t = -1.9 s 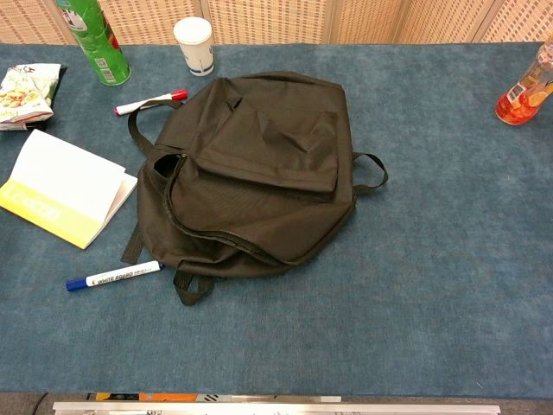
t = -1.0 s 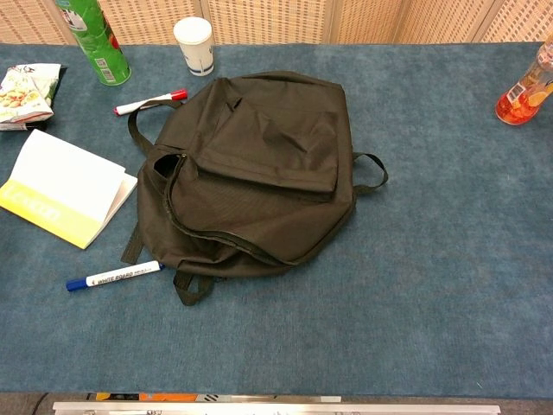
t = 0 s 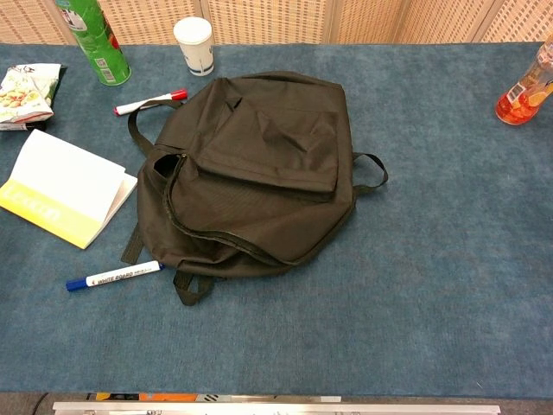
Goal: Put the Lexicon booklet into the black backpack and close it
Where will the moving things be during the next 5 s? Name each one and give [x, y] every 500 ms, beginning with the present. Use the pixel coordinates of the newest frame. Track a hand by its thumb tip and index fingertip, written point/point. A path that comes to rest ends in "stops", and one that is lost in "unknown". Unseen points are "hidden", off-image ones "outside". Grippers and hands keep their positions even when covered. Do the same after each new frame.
white and yellow Lexicon booklet: [65, 188] [65, 188] [65, 188] [65, 190] [67, 191] [68, 188] [69, 187] [69, 187] [73, 188] [85, 170] [94, 156]
left robot hand: outside [0, 207]/[10, 142] [16, 222]/[49, 163] [32, 222]/[65, 176] [45, 224]/[78, 186] [47, 222]/[80, 182] [44, 222]/[77, 180] [39, 226]/[73, 182] [49, 226]/[83, 181] [68, 208]/[95, 165] [79, 187]/[98, 157]

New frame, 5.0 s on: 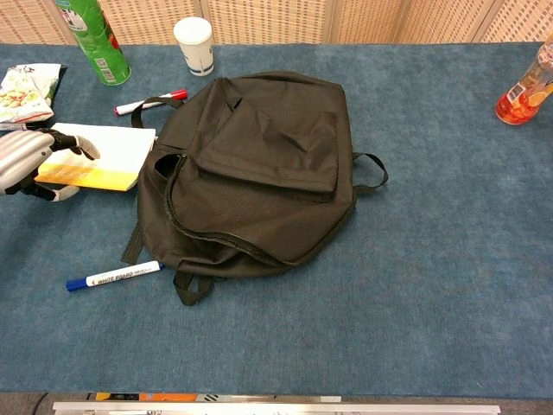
white and yellow Lexicon booklet: [94, 156] [98, 146] [97, 144] [85, 136] [61, 121] [40, 112] [24, 119] [19, 130] [20, 131] [19, 127] [15, 131]
left robot hand: [79, 187]/[98, 157] [79, 166]/[93, 156] [79, 155]/[87, 148] [70, 135]/[77, 129] [37, 109]/[46, 100] [3, 98]/[10, 90] [0, 113]/[2, 102] [0, 122]/[0, 109] stops
right robot hand: outside outside outside outside outside [480, 182]/[459, 121] [359, 238]/[326, 179] [281, 259]/[251, 206] [248, 265]/[220, 216] [257, 227]/[238, 200] [284, 170]/[273, 154]

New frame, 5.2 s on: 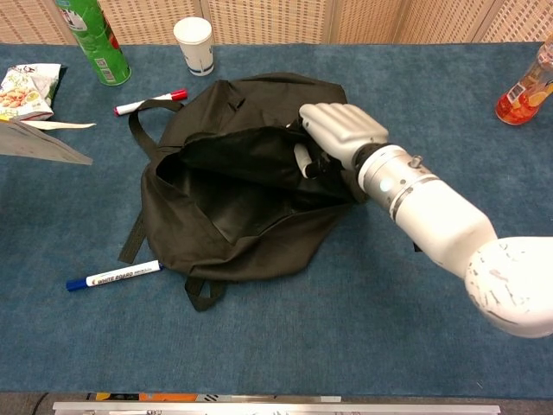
white and yellow Lexicon booklet: [12, 135] [25, 140] [82, 138] [144, 141] [190, 145] [221, 146] [219, 131] [219, 133] [238, 151] [241, 152] [236, 152]
black backpack: [248, 176] [252, 170] [252, 161] [250, 155] [249, 153] [248, 148] [242, 141] [233, 135] [234, 136] stops
left robot hand: [0, 126]/[0, 112] [0, 127]/[0, 114] [38, 121]/[49, 113] [113, 120]/[125, 114] [162, 120]/[174, 113] [199, 120]/[209, 112] [201, 112]/[210, 104] [208, 124]/[217, 117] [238, 143]/[248, 137] [249, 148]/[259, 142] [236, 156]/[244, 139]
right robot hand: [298, 146]/[289, 129] [311, 90]/[309, 71] [299, 68]/[299, 49] [289, 53]/[291, 35] [281, 46]/[284, 28] [277, 38]/[281, 19] [272, 29]/[276, 10] [264, 28]/[269, 9] [258, 34]/[264, 13] [261, 32]/[268, 12] [265, 36]/[271, 15]

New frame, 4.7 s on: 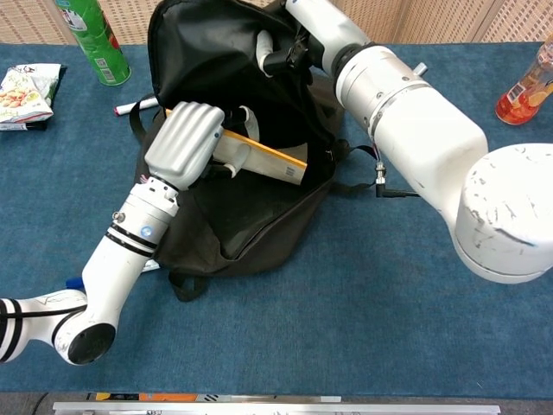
white and yellow Lexicon booklet: [239, 149] [235, 154] [251, 147] [264, 144] [262, 158] [244, 176] [250, 172] [253, 165] [252, 163] [249, 166] [246, 176]
black backpack: [236, 138] [237, 139] [237, 140] [237, 141] [239, 140] [240, 144] [241, 146] [243, 146] [245, 145] [245, 150] [243, 174]
left robot hand: [247, 147]/[257, 141] [228, 162]/[236, 138] [242, 166]/[245, 148] [253, 172]/[257, 144] [249, 189]/[270, 102] [213, 201]/[239, 113] [221, 191]/[244, 103] [219, 183]/[241, 98] [199, 183]/[226, 97] [145, 182]/[166, 87] [78, 165]/[84, 62]
right robot hand: [264, 32]/[270, 12] [265, 38]/[271, 17] [263, 40]/[269, 19] [262, 41]/[269, 19] [269, 38]/[276, 17] [272, 48]/[279, 26] [270, 53]/[278, 30] [272, 53]/[280, 31] [278, 52]/[286, 29] [277, 64]/[284, 41] [254, 115]/[248, 89]

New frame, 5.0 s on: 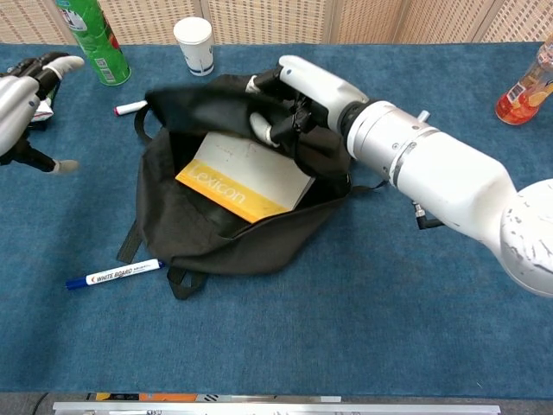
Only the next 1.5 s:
left robot hand: [78, 165]/[84, 62] [41, 150]/[40, 40] [13, 156]/[3, 43] outside
right robot hand: [254, 115]/[248, 89] [270, 149]/[261, 53] [425, 116]/[410, 75] outside

